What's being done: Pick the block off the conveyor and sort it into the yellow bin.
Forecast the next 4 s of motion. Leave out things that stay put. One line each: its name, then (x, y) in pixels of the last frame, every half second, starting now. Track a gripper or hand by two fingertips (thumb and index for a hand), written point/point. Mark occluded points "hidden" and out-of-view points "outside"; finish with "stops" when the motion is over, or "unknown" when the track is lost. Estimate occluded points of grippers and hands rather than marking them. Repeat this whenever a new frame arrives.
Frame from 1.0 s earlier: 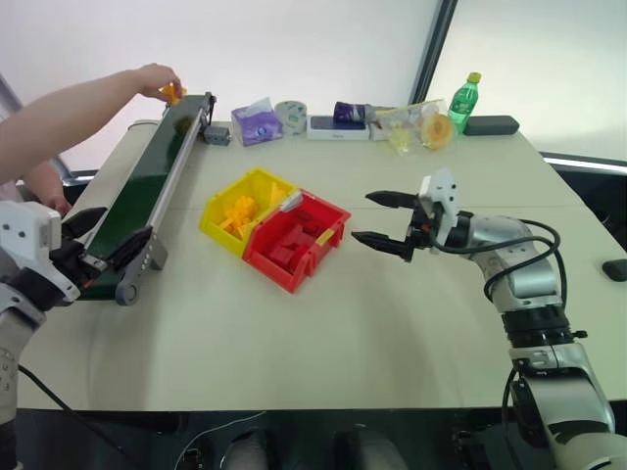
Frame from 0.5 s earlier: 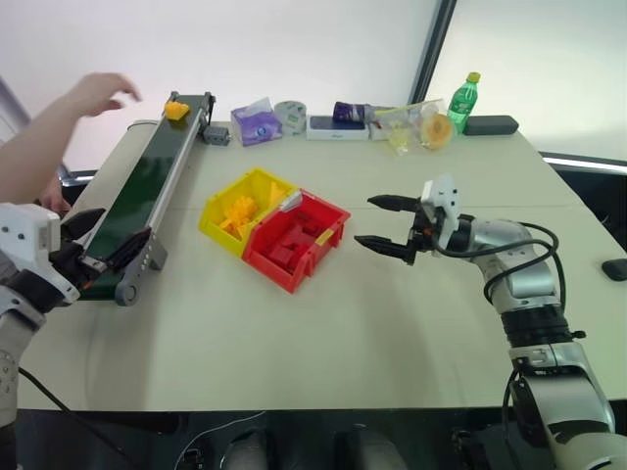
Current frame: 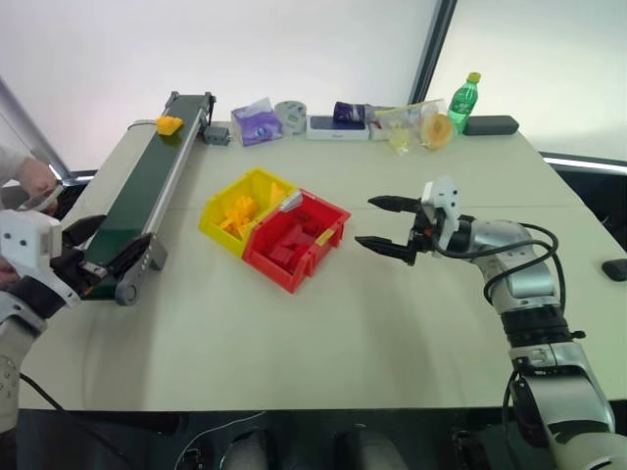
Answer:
yellow toy block: (168, 125) (158, 143) (148, 165) (138, 185) (121, 214) (108, 242) (171, 189) (251, 193) (256, 199)
left gripper: (106, 215)/(152, 234) (84, 246)/(97, 241) (83, 258)/(95, 253) (81, 252)/(89, 252) (93, 240)/(116, 242) (109, 230)/(130, 232) (174, 173)/(194, 176) (249, 179)/(271, 184) (193, 174)/(230, 185)
hand on the right: (18, 274)/(20, 283) (35, 203)/(42, 210) (35, 201)/(44, 208) (36, 200)/(47, 208) (29, 206)/(40, 213) (24, 211)/(34, 217) (34, 204)/(45, 209) (31, 201)/(42, 208) (25, 200)/(36, 207)
hand on the left: (41, 199)/(53, 197) (33, 198)/(46, 194) (34, 197)/(48, 193) (34, 197)/(50, 193) (33, 198)/(47, 194) (31, 200)/(45, 195) (37, 196)/(50, 192) (33, 196)/(46, 192) (28, 197)/(39, 194)

